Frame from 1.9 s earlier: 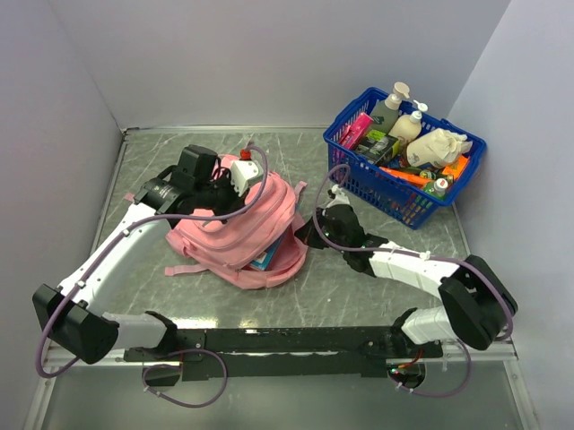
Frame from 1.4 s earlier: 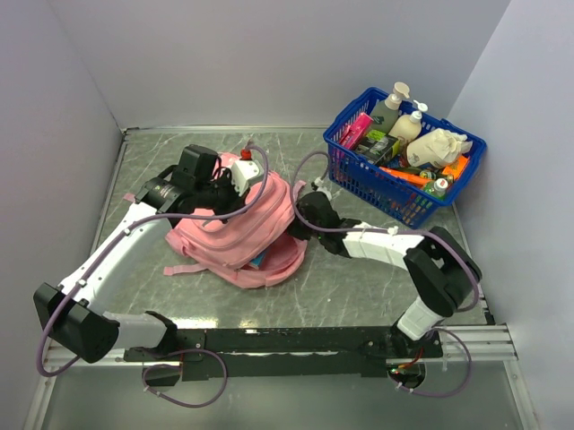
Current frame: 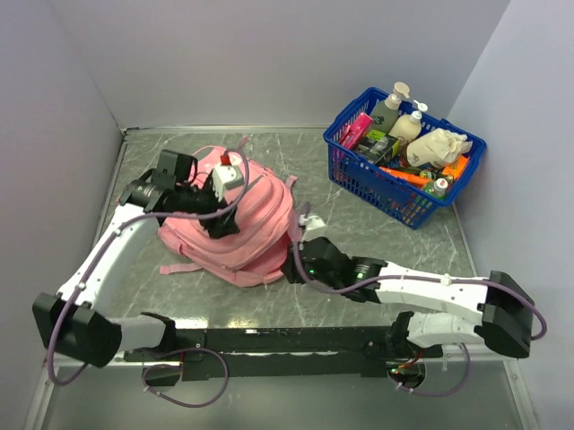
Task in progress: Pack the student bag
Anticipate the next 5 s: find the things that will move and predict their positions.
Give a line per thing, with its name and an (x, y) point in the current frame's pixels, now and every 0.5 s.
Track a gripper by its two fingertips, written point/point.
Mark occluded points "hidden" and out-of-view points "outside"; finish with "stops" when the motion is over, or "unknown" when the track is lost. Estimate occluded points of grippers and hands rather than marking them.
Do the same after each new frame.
pink backpack: (230, 218) (231, 215) (231, 212) (231, 207) stops
robot's left gripper: (229, 209)/(240, 230) (213, 222)/(220, 242) (226, 219)/(232, 234) (243, 208)/(248, 222) (243, 207)/(249, 220) (242, 207)/(248, 220) (241, 206)/(248, 220) (241, 207)/(247, 220) (239, 205)/(245, 219) stops
robot's right gripper: (280, 267)/(291, 264) (233, 288)/(246, 276) (255, 290)/(268, 281) (278, 268)/(294, 261) (265, 261)/(280, 254) (263, 259)/(277, 252) (267, 256)/(282, 249) (269, 252)/(277, 249) (282, 250)/(282, 250) (281, 250)/(294, 246) (271, 253)/(282, 248)

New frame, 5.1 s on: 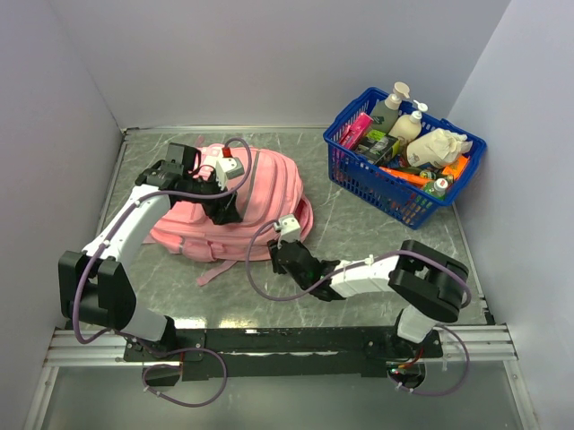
robot's left gripper: (235, 205)/(242, 220) (233, 207)/(240, 223) (253, 225)/(256, 251) (259, 236)/(264, 255) (258, 242)/(259, 245) (252, 241)/(254, 247) (245, 238)/(248, 247) (235, 242)/(235, 242) (235, 209)/(243, 228) (259, 206)/(274, 231) (268, 223)/(268, 223)
robot's right gripper: (270, 253)/(281, 248) (278, 250)/(278, 250) (283, 254)/(283, 254) (282, 256)/(282, 256) (280, 259)/(280, 259) (291, 250)/(291, 250) (289, 254)/(289, 254) (299, 245)/(299, 245) stops

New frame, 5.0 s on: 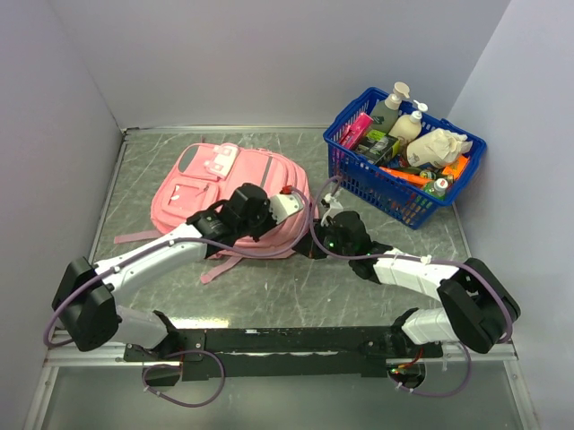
robot's left gripper: (269, 221)/(269, 221) (257, 238)/(257, 238) (254, 214)/(260, 238) (275, 251)/(277, 268) (276, 229)/(281, 244) (279, 216)/(286, 231) (272, 224)/(275, 230) (270, 231)/(270, 231) (267, 243)/(267, 243) (269, 230)/(272, 242) (268, 252)/(271, 268)
robot's right gripper: (294, 246)/(294, 246) (299, 247)/(299, 247) (301, 241)/(301, 241) (294, 245)/(294, 245) (293, 245)/(293, 245) (292, 246)/(292, 246) (292, 246)/(292, 246) (292, 245)/(292, 245) (303, 236)/(303, 236) stops

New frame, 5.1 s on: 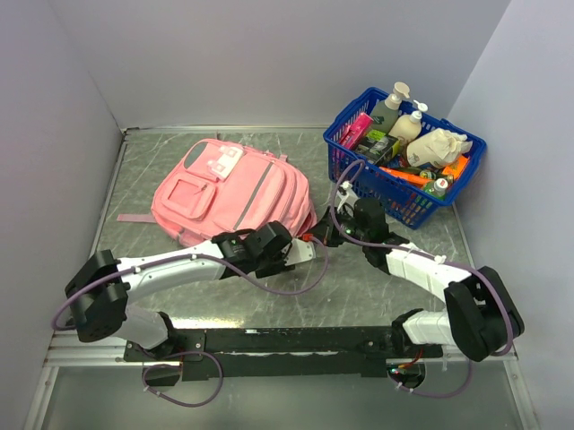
pink backpack: (232, 197) (232, 196) (231, 195) (231, 195) (231, 195) (232, 197) (233, 202) (231, 211) (228, 218) stops
robot's left gripper: (266, 247)/(270, 264) (263, 240)/(265, 245) (262, 243)/(264, 252) (261, 243)/(264, 253) (263, 241)/(263, 241) (258, 251)/(258, 251) (251, 259)/(251, 259) (221, 275)/(221, 275) (188, 266)/(189, 282) (218, 220)/(228, 255) (259, 219)/(272, 250)
robot's right gripper: (303, 235)/(303, 235) (300, 235)/(300, 235) (299, 238)/(299, 238) (298, 238)/(298, 238) (298, 236)/(298, 236) (298, 237)/(298, 237) (308, 228)/(308, 228) (313, 216)/(313, 216) (307, 209)/(307, 209) (304, 224)/(304, 224) (302, 224)/(302, 224)

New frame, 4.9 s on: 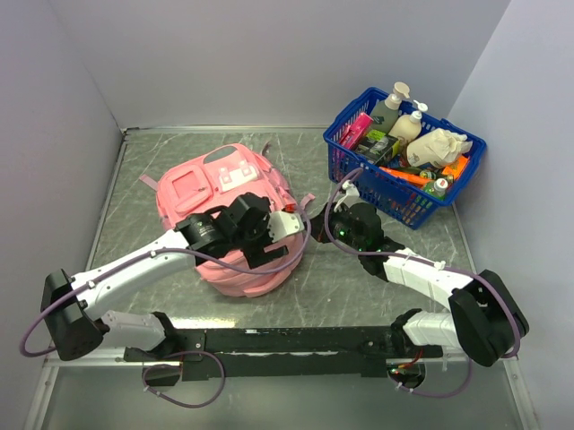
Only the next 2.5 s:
pink backpack: (230, 219) (230, 218) (236, 225) (245, 234) stops
robot's left gripper: (257, 222)/(268, 253) (271, 218)/(284, 247) (276, 229)/(276, 229) (268, 265)/(268, 265) (268, 255)/(265, 281) (260, 155)/(277, 184)
robot's right gripper: (302, 224)/(302, 224) (300, 225)/(300, 225) (302, 224)/(302, 224) (306, 224)/(306, 224) (311, 221)/(311, 221) (306, 189)/(328, 193)

